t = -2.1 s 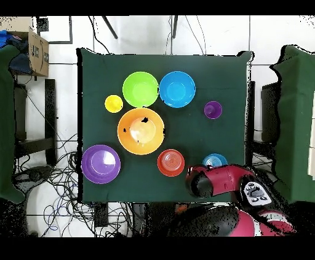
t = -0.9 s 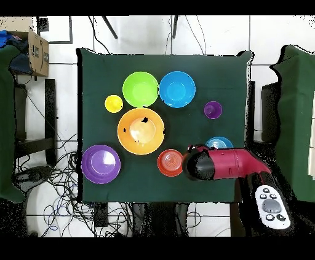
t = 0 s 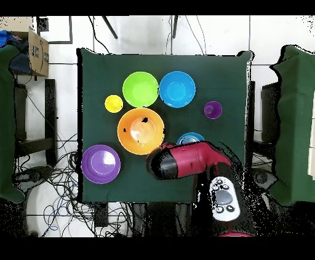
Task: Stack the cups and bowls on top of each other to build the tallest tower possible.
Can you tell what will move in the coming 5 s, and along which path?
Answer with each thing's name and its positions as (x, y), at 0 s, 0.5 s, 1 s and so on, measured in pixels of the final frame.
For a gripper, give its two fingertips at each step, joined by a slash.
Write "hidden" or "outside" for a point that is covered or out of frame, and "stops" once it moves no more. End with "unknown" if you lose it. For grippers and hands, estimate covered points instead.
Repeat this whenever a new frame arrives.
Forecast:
small blue bowl: (190, 147) (184, 148) (183, 154) (178, 159) (177, 162) (177, 164) (176, 167) stops
gripper: (178, 146)/(178, 146) (170, 148)/(170, 148) (171, 153)/(171, 153) (166, 158)/(166, 158) (165, 161)/(165, 161) (165, 164)/(165, 164) (165, 167)/(165, 167) stops

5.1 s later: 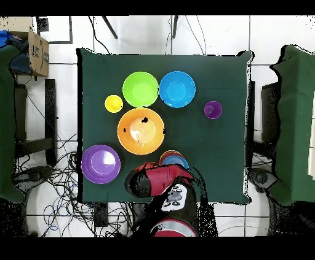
small blue bowl: (174, 168) (174, 168) (174, 167) (173, 166) (172, 165) (172, 163) (171, 161) (171, 162) (170, 164) (170, 165) (172, 161)
gripper: (163, 165)/(163, 165) (163, 165)/(163, 165) (162, 164)/(162, 164) (161, 162)/(161, 162) (161, 161)/(161, 161) (160, 158)/(160, 158) (159, 157)/(159, 157) (159, 158)/(159, 158) (158, 160)/(158, 160) (158, 161)/(158, 161) (159, 156)/(159, 156)

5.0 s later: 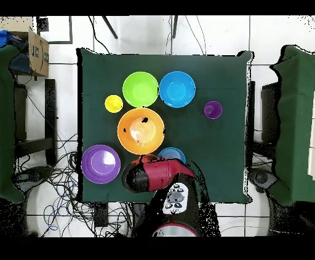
gripper: (160, 155)/(160, 155) (161, 155)/(161, 155) (164, 161)/(164, 161) (165, 163)/(165, 163) (165, 162)/(165, 162) (164, 161)/(164, 161) stops

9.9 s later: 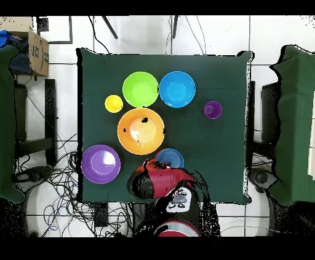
gripper: (159, 160)/(167, 162) (159, 160)/(167, 162) (157, 156)/(166, 158) (151, 151)/(160, 153) (150, 151)/(159, 153) (151, 155)/(160, 157) (151, 160)/(160, 162) (151, 160)/(159, 162) (151, 159)/(160, 161) (151, 159)/(160, 160) (154, 156)/(163, 159)

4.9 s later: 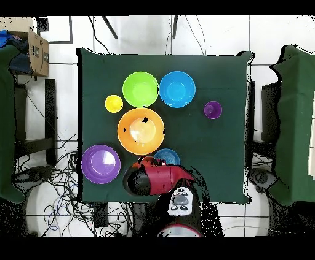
gripper: (153, 157)/(162, 159) (156, 155)/(166, 158) (157, 150)/(167, 153) (157, 142)/(167, 144) (156, 134)/(166, 137) (156, 124)/(166, 126) (160, 99)/(170, 102) (164, 70)/(175, 74) (158, 62)/(169, 66) (148, 72)/(159, 74) (145, 84)/(155, 86)

